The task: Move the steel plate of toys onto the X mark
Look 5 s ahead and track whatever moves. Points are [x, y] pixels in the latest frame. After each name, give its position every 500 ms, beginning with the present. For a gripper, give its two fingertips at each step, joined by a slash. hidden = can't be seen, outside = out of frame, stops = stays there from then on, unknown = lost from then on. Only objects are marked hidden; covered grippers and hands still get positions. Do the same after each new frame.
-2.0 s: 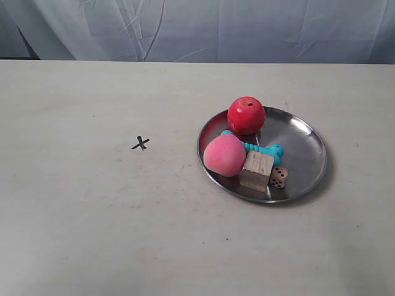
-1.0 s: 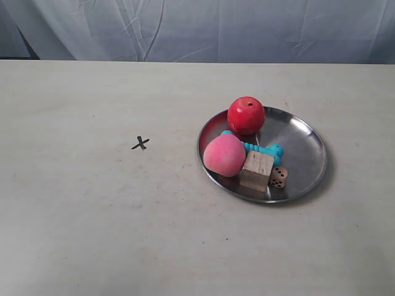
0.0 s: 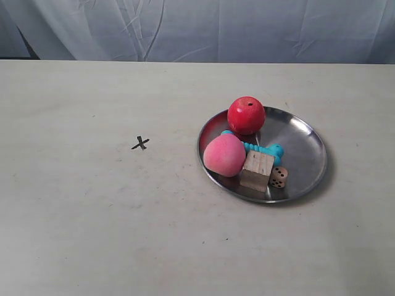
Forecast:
round steel plate of toys: [262, 154] [262, 154] [262, 154] [262, 154] [262, 154] [262, 154] [262, 154] [262, 154] [260, 155] [254, 156] [246, 162]
robot's left gripper: outside outside [66, 118]/[66, 118] [140, 111]/[140, 111] [154, 123]/[154, 122] [169, 124]/[170, 124] [182, 147]/[192, 143] [192, 156]/[206, 144] [190, 148]/[205, 139] [201, 149]/[205, 148] [197, 153]/[198, 152]
robot's right gripper: outside outside [352, 128]/[352, 128] [332, 154]/[332, 154] [335, 151]/[335, 151] [335, 155]/[335, 155] [325, 151]/[346, 158] [315, 157]/[336, 165] [297, 161]/[317, 169] [301, 166]/[310, 169] [300, 171]/[301, 172]

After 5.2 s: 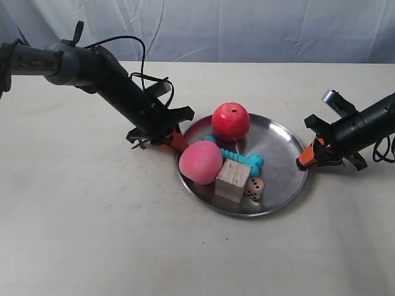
round steel plate of toys: [243, 165] [232, 153] [212, 146] [178, 139] [142, 131] [130, 151] [129, 152] stops
robot's left gripper: [193, 154]/[194, 154] [180, 145]/[182, 144] [163, 136]/[166, 136] [126, 122]/[130, 121] [87, 127]/[92, 126] [73, 151]/[78, 149] [73, 151]/[79, 149] [69, 150]/[74, 149] [45, 149]/[59, 143] outside outside
robot's right gripper: [297, 175]/[298, 176] [288, 162]/[289, 163] [273, 162]/[273, 162] [239, 137]/[240, 138] [205, 140]/[206, 141] [191, 153]/[192, 154] [190, 156]/[191, 157] [175, 153]/[197, 159] [185, 155]/[208, 159] [246, 110]/[247, 110] [283, 15]/[284, 15]

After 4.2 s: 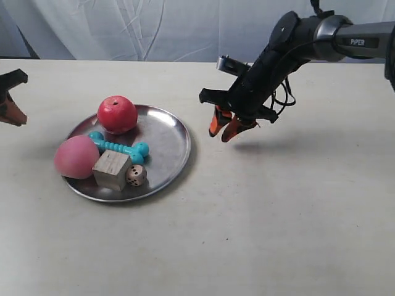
robot's left gripper: [24, 126]/[26, 125] outside outside outside outside outside outside outside outside outside outside
robot's right gripper: [215, 144]/[231, 146] [258, 77]/[258, 77] [309, 7]/[309, 7] [373, 116]/[373, 116] outside outside outside [384, 201]/[384, 201] stops

